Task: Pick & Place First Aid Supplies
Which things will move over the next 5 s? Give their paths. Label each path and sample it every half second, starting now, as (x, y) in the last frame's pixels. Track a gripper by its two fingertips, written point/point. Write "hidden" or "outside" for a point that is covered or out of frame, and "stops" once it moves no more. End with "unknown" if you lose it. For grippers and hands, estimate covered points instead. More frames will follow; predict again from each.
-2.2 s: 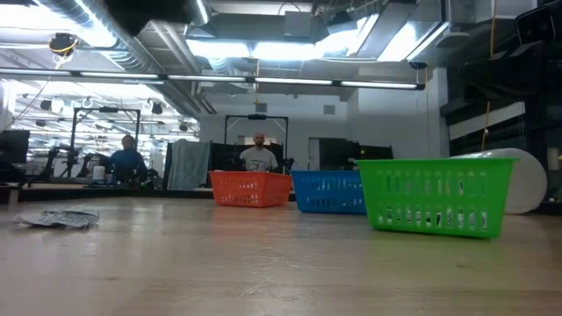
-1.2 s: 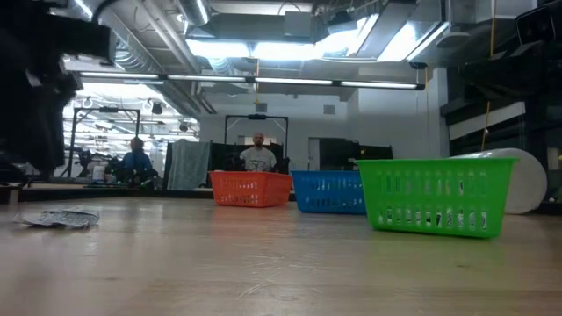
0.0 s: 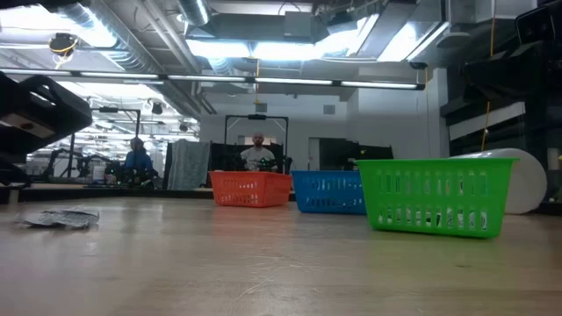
flat white sachet: hidden hidden hidden hidden (33, 185) (186, 136) (351, 45) hidden hidden hidden hidden
robot's left gripper: outside outside outside outside outside (207, 143)/(207, 143) (347, 63)/(347, 63) outside outside outside outside

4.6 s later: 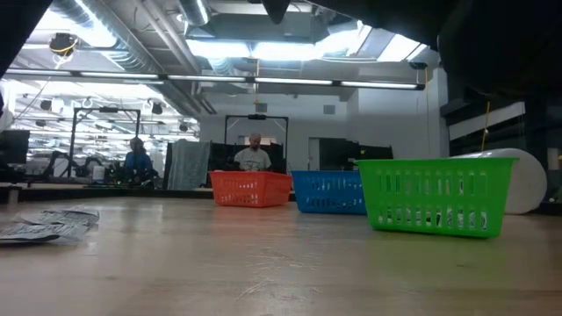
robot's left gripper: outside outside outside (360, 13)/(357, 8) (166, 54)/(141, 49) outside outside outside outside outside (105, 89)/(104, 89)

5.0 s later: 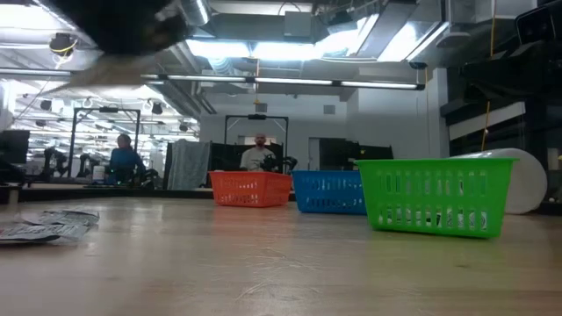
white first aid packet: (107, 74) hidden hidden (403, 28) (415, 62) (437, 103) (443, 145) (450, 204) (458, 217) stops
green plastic basket: (435, 197) (435, 197) (435, 197) (435, 197) (435, 197) (435, 197) (436, 190) (450, 190) (462, 197) stops
robot's left gripper: (105, 89)/(104, 89) outside outside outside (420, 54)/(419, 54) (439, 89)/(439, 89) (445, 132)/(446, 133) (419, 144)/(426, 152) (419, 102)/(425, 107) (366, 65)/(369, 66) (258, 104)/(253, 105)

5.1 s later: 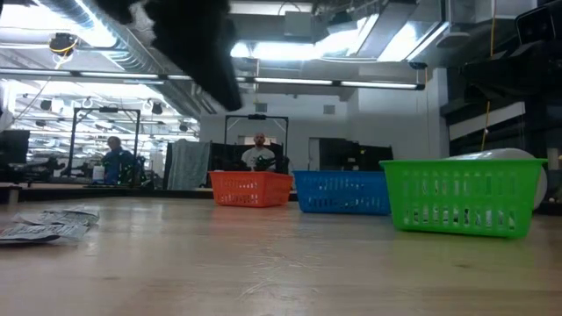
small white and orange packet: (72, 219) (72, 219) (72, 219) (80, 217) (104, 219) (198, 166) (292, 94) hidden hidden hidden hidden
robot's left gripper: (237, 111)/(232, 112) (120, 143)/(104, 145) (82, 202)/(68, 209) (87, 222)/(75, 228) (100, 225)/(99, 226) (189, 200)/(189, 200) (335, 57)/(335, 57) outside outside outside outside

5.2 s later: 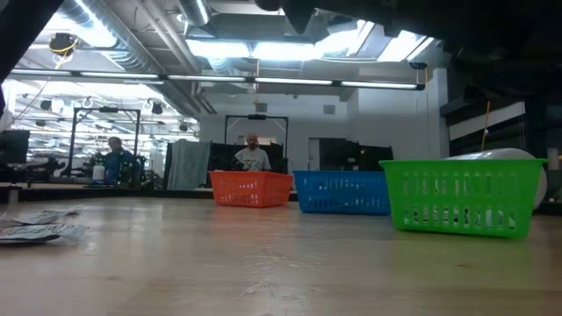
red and white printed packet: (33, 233) (33, 233) (33, 233) (33, 233) (33, 233) (33, 233) (33, 233) (33, 234) (41, 234) (55, 232) (55, 232)
robot's left gripper: outside outside outside outside (346, 29)/(345, 24) (117, 176)/(109, 175) (77, 205)/(50, 206) (74, 231)/(39, 238) (91, 236)/(69, 242) (117, 226)/(116, 226) (113, 214)/(93, 213)

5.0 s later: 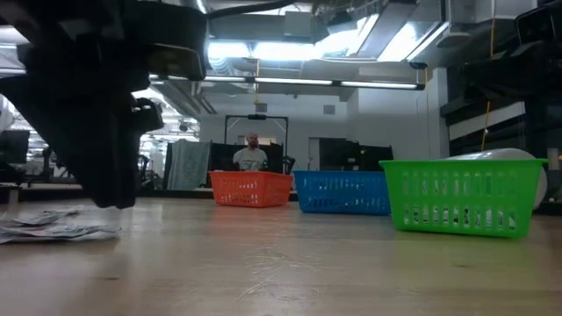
red and white printed packet: (19, 236) (19, 236) (22, 236) (29, 236) (37, 237) (44, 237) stops
robot's left gripper: (117, 213)/(98, 213) (98, 240)/(67, 245) (92, 240)/(82, 243) (163, 214)/(162, 214) (370, 31)/(370, 31) outside outside outside outside outside outside

